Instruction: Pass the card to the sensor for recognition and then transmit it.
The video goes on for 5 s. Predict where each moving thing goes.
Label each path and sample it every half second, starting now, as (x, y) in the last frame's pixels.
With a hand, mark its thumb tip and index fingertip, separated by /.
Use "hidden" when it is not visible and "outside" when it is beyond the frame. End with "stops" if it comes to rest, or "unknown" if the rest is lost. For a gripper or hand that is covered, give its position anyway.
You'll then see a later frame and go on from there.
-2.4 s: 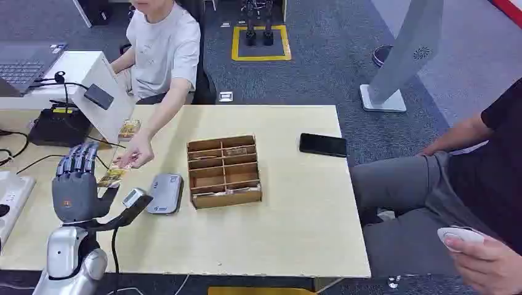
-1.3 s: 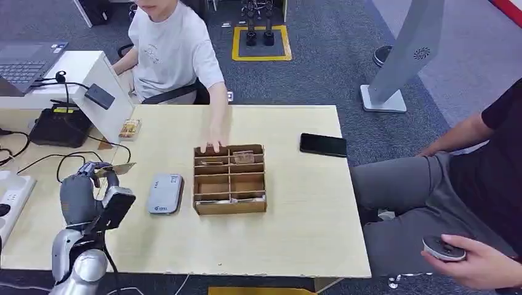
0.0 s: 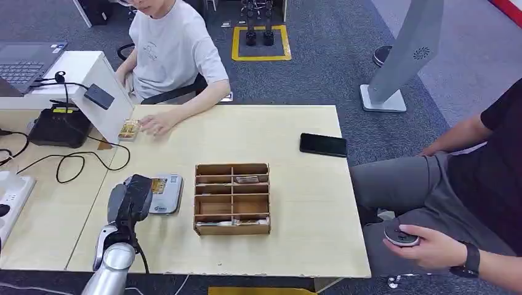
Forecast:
yellow printed card: (153, 186) (154, 187) (155, 187) (151, 189) (148, 190) (144, 192) (133, 169) (122, 146) (120, 121) (133, 105) (141, 104)
round white remote: (402, 235) (397, 248) (392, 260) (396, 251) (400, 243) (405, 234) (414, 207) (424, 181) (423, 165) (412, 164) (426, 168)
robot hand: (147, 187)/(142, 181) (148, 189)/(141, 182) (149, 190)/(140, 183) (147, 191)/(138, 184) (145, 193)/(136, 185) (143, 194)/(135, 187) (131, 173)/(122, 167) (120, 151)/(109, 146) (117, 126)/(107, 120) (126, 109)/(123, 102) (134, 113)/(129, 95)
human hand (white shirt) on the left: (142, 121)/(139, 128) (137, 123)/(135, 131) (133, 125)/(130, 134) (132, 124)/(127, 133) (132, 122)/(125, 132) (131, 121)/(123, 131) (132, 116)/(126, 127) (133, 112)/(129, 124) (137, 99)/(135, 115) (142, 92)/(143, 110) (143, 102)/(147, 108)
human hand (black shirt) on the right: (400, 227)/(384, 241) (394, 238)/(381, 253) (389, 249)/(378, 266) (394, 242)/(380, 256) (399, 234)/(383, 247) (405, 227)/(385, 237) (416, 200)/(395, 208) (428, 173)/(405, 179) (430, 157)/(406, 161) (424, 157)/(398, 159) (436, 162)/(411, 164)

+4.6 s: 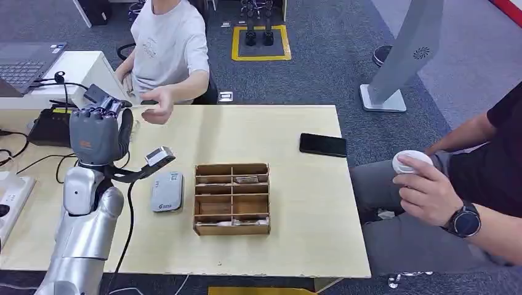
yellow printed card: (136, 105) (142, 104) (137, 130) (126, 131) stops
round white remote: (413, 163) (429, 170) (506, 168) (511, 172) (484, 183) (469, 193) (465, 196) stops
robot hand: (127, 110)/(126, 103) (135, 113)/(130, 93) (161, 142)/(131, 97) (204, 209)/(201, 161) (212, 232)/(224, 187) (213, 234)/(225, 189) (209, 237)/(222, 193) (205, 240)/(219, 197) stops
human hand (white shirt) on the left: (143, 97)/(144, 112) (144, 103)/(148, 108) (146, 123)/(148, 130) (123, 125)/(119, 130) (126, 124)/(119, 135) (128, 123)/(121, 133) (130, 121)/(123, 132) (133, 119)/(124, 131) (131, 121)/(121, 133) stops
human hand (black shirt) on the right: (424, 156)/(399, 158) (439, 163)/(414, 165) (512, 161)/(486, 161) (517, 165)/(492, 167) (489, 178)/(463, 179) (476, 189)/(449, 189) (472, 192)/(445, 192) (472, 193)/(444, 193) stops

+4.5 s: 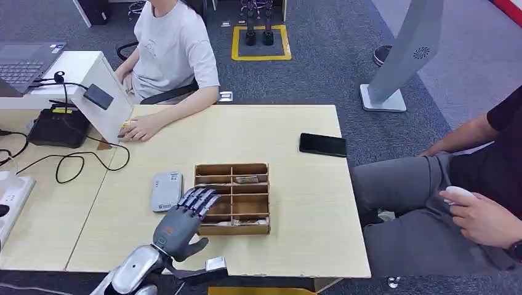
tan printed card: (213, 222) (213, 222) (213, 222) (213, 222) (212, 222) (210, 222) (208, 222) (206, 222) (187, 205) (119, 142) (113, 135)
round white remote: (461, 196) (461, 196) (462, 196) (458, 196) (458, 195) (473, 190) (488, 186) (519, 170) hidden (509, 173) (473, 171)
robot hand: (206, 240)/(219, 196) (208, 241)/(218, 195) (210, 243)/(217, 194) (213, 245)/(218, 196) (215, 245)/(218, 198) (211, 237)/(214, 205) (207, 228)/(210, 211) (205, 222)/(207, 213) (185, 204)/(186, 194) (113, 141)/(116, 131) (109, 135)/(112, 125)
human hand (black shirt) on the right: (473, 193)/(440, 193) (472, 192)/(440, 192) (470, 190)/(440, 192) (467, 191)/(438, 193) (468, 191)/(439, 193) (485, 187)/(453, 188) (503, 183)/(466, 184) (521, 165)/(507, 170) outside (514, 167)/(503, 175) (480, 166)/(460, 173)

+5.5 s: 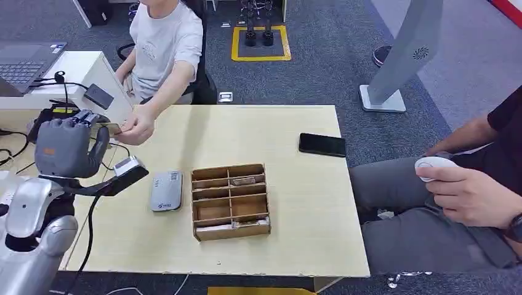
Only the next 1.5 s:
tan printed card: (108, 129) (119, 125) (130, 125) (136, 130)
round white remote: (436, 169) (478, 224) (503, 257) hidden
robot hand: (104, 129)/(107, 120) (118, 125)/(119, 115) (131, 128)/(129, 111) (138, 136)/(133, 109)
human hand (white shirt) on the left: (122, 128)/(117, 135) (133, 127)/(129, 133) (142, 127)/(140, 132) (148, 127)/(145, 132)
human hand (black shirt) on the right: (447, 165)/(417, 171) (481, 211)/(468, 227) (502, 239)/(498, 260) outside

